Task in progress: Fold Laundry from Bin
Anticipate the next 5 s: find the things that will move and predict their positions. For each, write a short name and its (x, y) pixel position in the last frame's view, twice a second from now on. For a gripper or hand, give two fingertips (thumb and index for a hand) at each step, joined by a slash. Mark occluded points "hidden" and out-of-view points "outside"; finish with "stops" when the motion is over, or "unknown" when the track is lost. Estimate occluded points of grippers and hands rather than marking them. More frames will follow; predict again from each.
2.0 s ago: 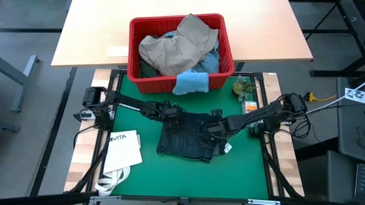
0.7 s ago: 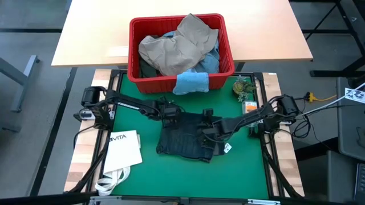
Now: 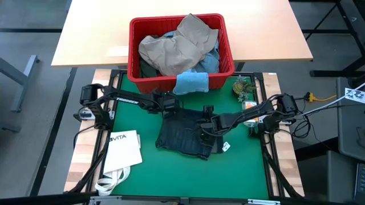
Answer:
left gripper: (172, 119)/(170, 118) (170, 128)/(168, 126) (170, 140)/(168, 139) (170, 145)/(168, 145) (171, 141)/(169, 140) (173, 134)/(171, 133) (174, 130)/(171, 130) (173, 130)/(171, 129) (173, 135)/(171, 135) (174, 145)/(172, 145) (175, 150)/(173, 152)
right gripper: (202, 134)/(203, 136) (198, 132)/(200, 134) (200, 132)/(201, 134) (202, 130)/(203, 132) (202, 135)/(203, 138) (202, 148)/(203, 150) (202, 154)/(203, 157) (204, 156)/(205, 159) (206, 150)/(207, 153) (207, 141)/(208, 144) (208, 139)/(209, 141)

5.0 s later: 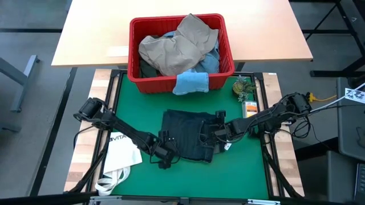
dark denim shorts: (191, 136) (192, 137) (192, 137) (192, 137) (191, 136) (191, 136) (191, 136) (190, 135) (189, 131) (180, 124) (168, 121)
left gripper: (175, 150)/(173, 152) (172, 148)/(170, 150) (170, 145)/(167, 147) (169, 145)/(167, 147) (173, 145)/(171, 147) (179, 145)/(177, 147) (192, 143)/(190, 146) (195, 141)/(193, 144) (194, 137)/(192, 140) (185, 131)/(183, 133) (174, 129)/(171, 131)
right gripper: (208, 139)/(209, 141) (205, 139)/(207, 142) (203, 141)/(204, 143) (202, 141)/(203, 143) (201, 144)/(202, 147) (200, 150)/(201, 152) (203, 151)/(204, 154) stops

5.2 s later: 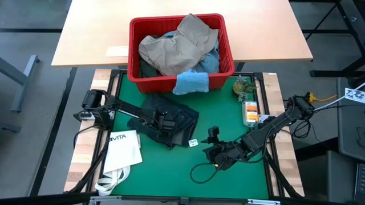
dark denim shorts: (164, 121) (164, 121) (164, 121) (164, 121) (161, 120) (158, 119) stops
left gripper: (170, 129)/(168, 130) (169, 126)/(167, 127) (169, 121)/(167, 122) (170, 117)/(168, 117) (162, 116)/(160, 116) (153, 114)/(151, 114) (149, 115)/(147, 115) (152, 122)/(149, 122) (150, 128)/(147, 129) (146, 129)/(144, 130) (146, 126)/(143, 127)
right gripper: (203, 150)/(204, 152) (203, 150)/(204, 152) (203, 150)/(204, 152) (203, 149)/(204, 152) (203, 149)/(204, 151) (203, 149)/(204, 151) (197, 141)/(198, 143) (183, 124)/(185, 127) (175, 114)/(176, 117) (173, 112)/(175, 115) (171, 118)/(173, 120)

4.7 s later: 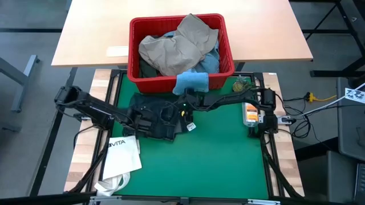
left gripper: (146, 129)/(144, 130) (146, 125)/(143, 126) (145, 120)/(143, 121) (146, 118)/(143, 118) (146, 116)/(144, 116) (150, 109)/(147, 109) (159, 92)/(155, 94) (161, 75)/(156, 77) (151, 62)/(143, 61) (151, 58)/(142, 54) (153, 58)/(144, 51)
right gripper: (173, 112)/(175, 114) (170, 122)/(171, 124) (166, 125)/(167, 128) (167, 123)/(168, 126) (170, 120)/(172, 123) (175, 117)/(176, 120) (181, 115)/(182, 118) (186, 114)/(187, 117) stops
human hand: outside outside outside outside outside outside outside outside (109, 173)/(131, 179) (112, 168)/(132, 174) (113, 163)/(132, 168)

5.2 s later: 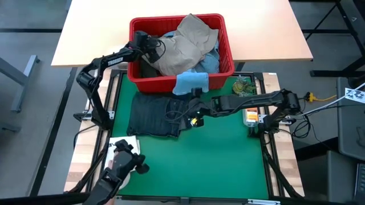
light grey garment: (179, 47) (179, 47) (180, 46) (186, 46) (193, 57) stops
left gripper: (153, 59)/(145, 51) (152, 56)/(149, 54) (156, 50)/(154, 48) (174, 33)/(173, 31) (190, 24)/(189, 22) (190, 26)/(189, 23) (189, 27)/(188, 24) stops
right gripper: (183, 115)/(184, 118) (183, 116)/(184, 118) (184, 113)/(185, 116) (200, 104)/(201, 108) (222, 90)/(222, 96) (218, 95)/(222, 98) (215, 100)/(221, 100) (199, 104)/(207, 98) (192, 97)/(200, 94) (195, 91)/(200, 90) (209, 80)/(212, 79)
human hand: (112, 162)/(131, 166) (113, 165)/(131, 170) (121, 165)/(137, 171) (129, 177)/(146, 183) outside outside outside outside outside outside outside

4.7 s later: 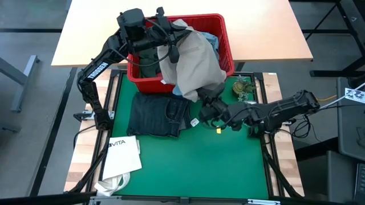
light grey garment: (192, 60) (191, 58) (190, 69) (188, 80) (188, 84) stops
left gripper: (191, 31)/(190, 28) (189, 27)/(187, 24) (176, 46)/(175, 43) (164, 65)/(162, 62) (160, 76)/(158, 73) (161, 80)/(160, 78) (163, 84)/(161, 81) stops
right gripper: (197, 90)/(200, 89) (217, 74)/(220, 72) (220, 69)/(223, 67) (223, 64)/(226, 62) (220, 71)/(225, 68) (214, 86)/(222, 80) (209, 102)/(219, 95) (206, 118)/(213, 113) (198, 119)/(203, 113) (194, 116)/(200, 108) (198, 112)/(202, 106)

